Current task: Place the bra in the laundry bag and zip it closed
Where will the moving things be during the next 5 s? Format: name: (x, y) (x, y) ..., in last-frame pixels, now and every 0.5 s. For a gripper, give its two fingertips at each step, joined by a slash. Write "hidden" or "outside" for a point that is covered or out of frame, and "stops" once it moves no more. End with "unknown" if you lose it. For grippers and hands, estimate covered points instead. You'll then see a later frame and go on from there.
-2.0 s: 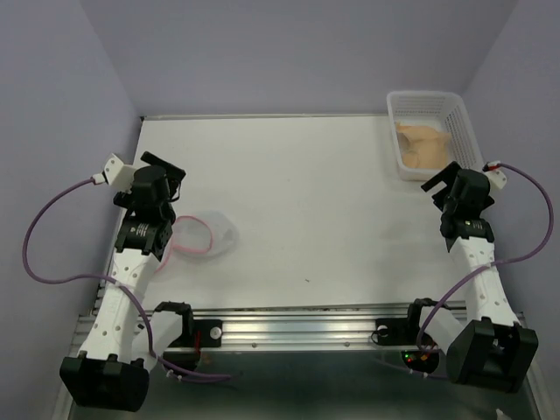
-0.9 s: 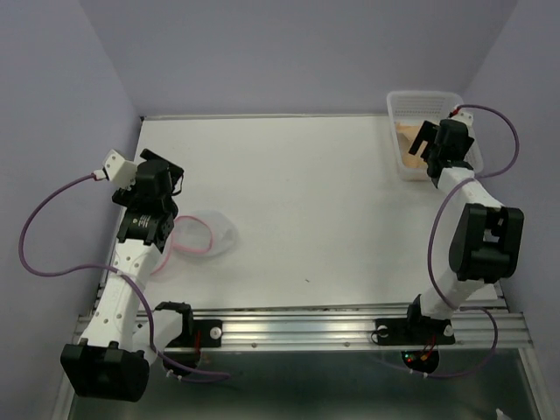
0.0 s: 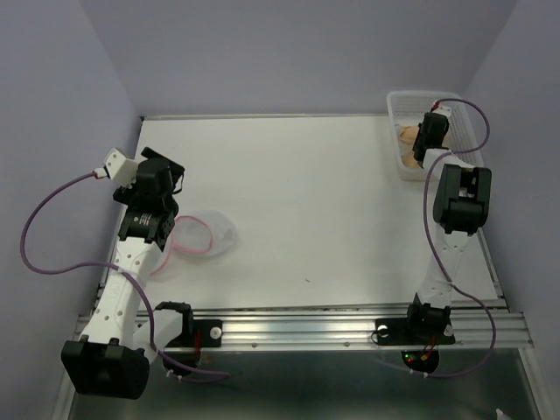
beige bra: (423, 146) (423, 147) (400, 133) (350, 161) (324, 191) (308, 208) (308, 208) (308, 208) (307, 206) (309, 204) (315, 208)
robot's left gripper: (148, 189)/(167, 163) (148, 188)/(167, 161) (151, 186)/(170, 160) (148, 184)/(166, 157) (149, 183)/(168, 157) (172, 179)/(194, 159) (231, 174)/(255, 164) (285, 181)/(285, 181) (285, 198)/(285, 198) (263, 195)/(263, 195) (260, 193)/(260, 193)
robot's right gripper: (425, 144)/(430, 146) (437, 129)/(437, 130) (400, 104)/(400, 104) (315, 136)/(315, 136) (301, 191)/(306, 182) (307, 196)/(324, 175) (338, 199)/(366, 197) (338, 213)/(365, 211) (340, 211)/(367, 209) (350, 211)/(378, 212) (356, 209)/(384, 207)

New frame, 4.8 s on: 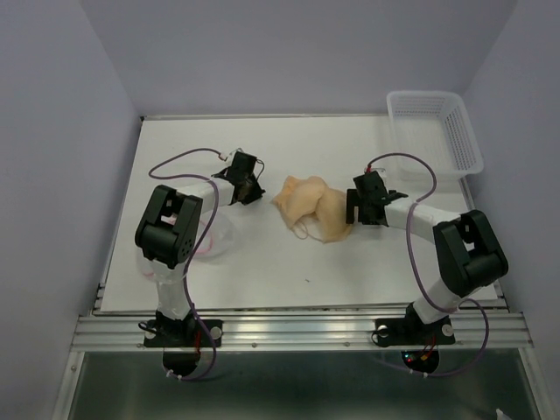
beige bra: (313, 207) (316, 208) (316, 206) (313, 204) (313, 204) (311, 205) (296, 198) (256, 176) (288, 200) (306, 213) (307, 213)
robot's left gripper: (260, 196)/(260, 196) (261, 181)/(261, 181) (259, 175)/(259, 175) (256, 172)/(256, 172) (200, 178)/(220, 162) (182, 190)/(204, 169) (177, 192)/(199, 170) (176, 190)/(199, 169) (179, 189)/(202, 169) (227, 191)/(251, 178) (259, 209)/(281, 200)
robot's right gripper: (355, 219)/(383, 219) (341, 169)/(370, 165) (318, 200)/(343, 192) (318, 187)/(343, 179) (268, 193)/(292, 179) (268, 196)/(282, 187) (271, 193)/(271, 193) (255, 133)/(255, 133) (330, 184)/(330, 184) (335, 183)/(335, 183) (337, 190)/(337, 190)

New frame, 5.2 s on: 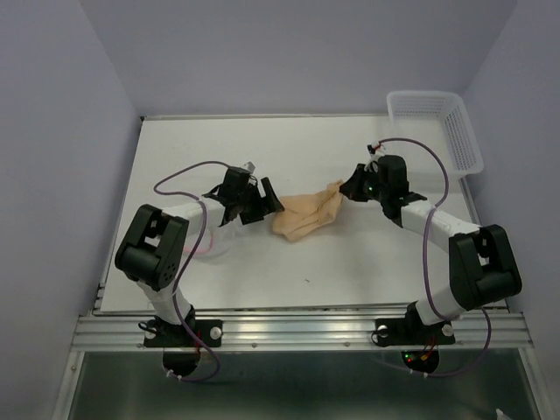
beige bra: (307, 213) (309, 216) (305, 218) (305, 222) (306, 222) (306, 221) (305, 221) (304, 221) (303, 220) (310, 217) (340, 216)
robot's left gripper: (264, 217)/(284, 208) (284, 219)/(284, 219) (288, 217)/(288, 217) (290, 217)/(290, 217) (291, 215)/(291, 215) (283, 218)/(292, 215) (262, 203)/(281, 195) (266, 205)/(287, 199) (281, 217)/(285, 216) (293, 213)/(293, 213) (323, 207)/(323, 207)
robot's right gripper: (338, 188)/(338, 188) (339, 190)/(339, 190) (309, 198)/(309, 198) (289, 212)/(290, 211) (283, 203)/(295, 196) (304, 198)/(320, 193) (306, 201)/(323, 196) (315, 195)/(335, 192) (324, 198)/(346, 199) (323, 202)/(345, 204) (336, 188)/(360, 191)

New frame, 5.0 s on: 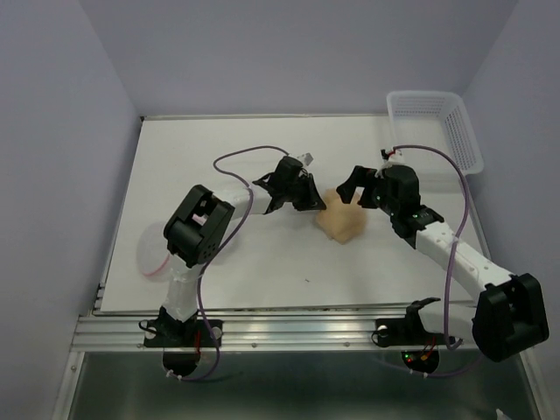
white mesh laundry bag with pink trim: (190, 241) (190, 241) (190, 241) (194, 240) (248, 212) (255, 208) (258, 206) (258, 204) (255, 201) (263, 211) (275, 215)
robot's left gripper: (324, 206)/(325, 206) (301, 190)/(325, 190) (187, 222)/(211, 203) (207, 219)/(207, 219) (263, 192)/(263, 192) (269, 193)/(296, 191) (219, 204)/(249, 200) (215, 217)/(243, 220) (223, 209)/(230, 211) (238, 204)/(238, 204) (248, 210)/(248, 210)
robot's right gripper: (337, 188)/(361, 190) (337, 190)/(362, 191) (332, 199)/(356, 199) (331, 199)/(355, 198) (327, 198)/(350, 196) (326, 196)/(349, 194) (326, 197)/(349, 195) (324, 198)/(346, 196) (324, 199)/(346, 196) (298, 190)/(322, 182) (277, 204)/(302, 193)

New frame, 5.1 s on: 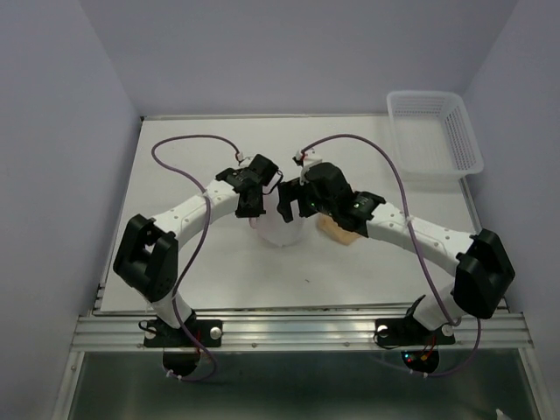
white mesh laundry bag with pink trim: (277, 215) (276, 211) (267, 202) (260, 193) (258, 186) (257, 191) (270, 211) (280, 227) (279, 228) (271, 234) (271, 234)
robot's left gripper: (251, 215)/(251, 215) (255, 212)/(255, 212) (240, 210)/(240, 210) (240, 212)/(240, 212) (239, 213)/(239, 213) (225, 213)/(225, 213) (240, 243)/(240, 243) (261, 253)/(261, 253) (264, 245)/(264, 245) (254, 267)/(254, 267) (255, 265)/(255, 265)
robot's right gripper: (279, 206)/(305, 195) (291, 239)/(313, 219) (266, 267)/(279, 238) (247, 243)/(264, 217) (266, 203)/(268, 201) (271, 187)/(271, 187) (298, 189)/(298, 189) (295, 187)/(303, 181) (299, 184)/(315, 174) (273, 201)/(286, 189) (261, 198)/(276, 185)

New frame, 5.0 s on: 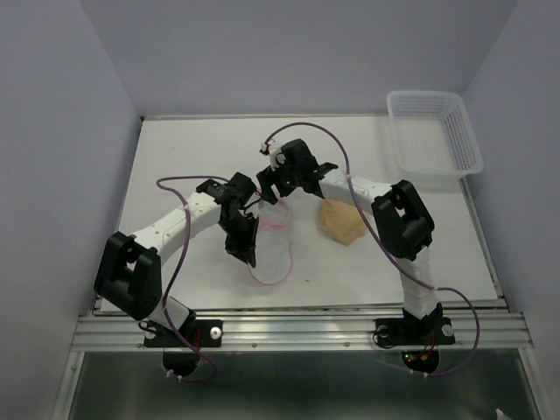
white mesh laundry bag with pink trim: (271, 234) (271, 233) (269, 223) (267, 212) (266, 214) (267, 213) (272, 205) (277, 198) (275, 209) stops
robot's left gripper: (255, 265)/(255, 265) (254, 266)/(254, 266) (253, 258)/(253, 258) (254, 249)/(254, 249) (252, 254)/(252, 254) (251, 254)/(251, 254) (253, 242)/(253, 242) (250, 238)/(250, 238) (222, 227)/(251, 222) (216, 247)/(242, 234) (225, 254)/(243, 236)
robot's right gripper: (261, 198)/(276, 185) (271, 197)/(275, 193) (286, 180)/(289, 178) (301, 152)/(305, 150) (273, 182)/(284, 173) (277, 175)/(277, 175) (304, 152)/(304, 152) (308, 161)/(308, 161) (306, 183)/(306, 183) stops

